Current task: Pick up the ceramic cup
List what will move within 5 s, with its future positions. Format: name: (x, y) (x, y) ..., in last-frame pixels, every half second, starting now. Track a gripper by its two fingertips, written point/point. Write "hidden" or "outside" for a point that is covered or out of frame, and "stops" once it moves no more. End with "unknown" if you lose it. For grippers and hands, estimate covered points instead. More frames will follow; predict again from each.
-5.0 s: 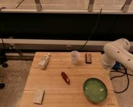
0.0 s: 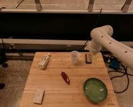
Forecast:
robot's right gripper: (93, 63)/(85, 50) (91, 62)/(83, 50) (89, 62)/(81, 50) (88, 62)/(79, 51) (86, 62)/(78, 51) (85, 62)/(76, 52) (84, 62)/(75, 53) (84, 63)/(75, 53) (83, 64)/(74, 54) (83, 64)/(74, 55) (83, 65)/(74, 55)

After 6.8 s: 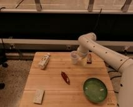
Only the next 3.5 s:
white cup: (75, 57) (75, 57) (75, 57) (75, 57) (76, 57) (76, 57) (77, 56) (77, 54)
robot's right gripper: (84, 65)/(74, 56) (82, 63)/(73, 54) (82, 65)/(73, 56) (82, 66)/(74, 58) (79, 64)/(76, 62) (78, 62)/(78, 62) (79, 61)/(78, 61) (79, 59)/(79, 59)

